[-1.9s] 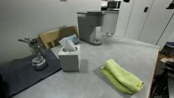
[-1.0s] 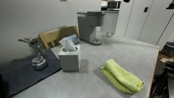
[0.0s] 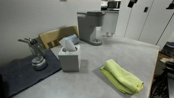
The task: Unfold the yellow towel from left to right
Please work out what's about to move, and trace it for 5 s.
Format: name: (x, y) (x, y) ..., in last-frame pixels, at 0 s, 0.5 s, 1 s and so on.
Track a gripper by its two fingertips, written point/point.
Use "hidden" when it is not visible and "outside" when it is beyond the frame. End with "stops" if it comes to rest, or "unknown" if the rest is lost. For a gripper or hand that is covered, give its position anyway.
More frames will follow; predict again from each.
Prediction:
gripper: (133, 2)/(130, 7) (131, 6)/(128, 9) (125, 25)/(122, 28) (122, 30)/(118, 34) (125, 35)/(116, 40) (125, 47)/(112, 52) (122, 56)/(106, 59) (119, 64)/(106, 68) (123, 65)/(110, 71) (125, 64)/(115, 74) (124, 61)/(115, 71)

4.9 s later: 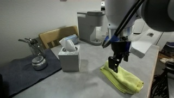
yellow towel: (122, 78) (122, 78) (122, 78) (122, 78) (122, 78) (122, 78) (120, 77) (119, 74) (118, 73) (119, 72) (121, 71)
gripper: (124, 61)/(116, 71) (121, 62)/(112, 72) (119, 64)/(109, 74) (121, 64)/(111, 75) (123, 68)/(113, 78) (121, 72)/(116, 77) (118, 73)/(117, 73) (117, 67)/(116, 68) (117, 66)/(117, 66) (119, 64)/(118, 65) (121, 62)/(121, 62)

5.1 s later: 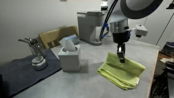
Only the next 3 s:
yellow towel: (122, 71) (123, 70) (119, 69) (119, 67) (120, 65) (120, 65) (120, 66)
gripper: (122, 61)/(122, 62) (124, 61)/(124, 61) (120, 61)/(120, 61) (120, 58)/(120, 59) (122, 55)/(122, 56) (125, 52)/(124, 54) (128, 48)/(128, 50)

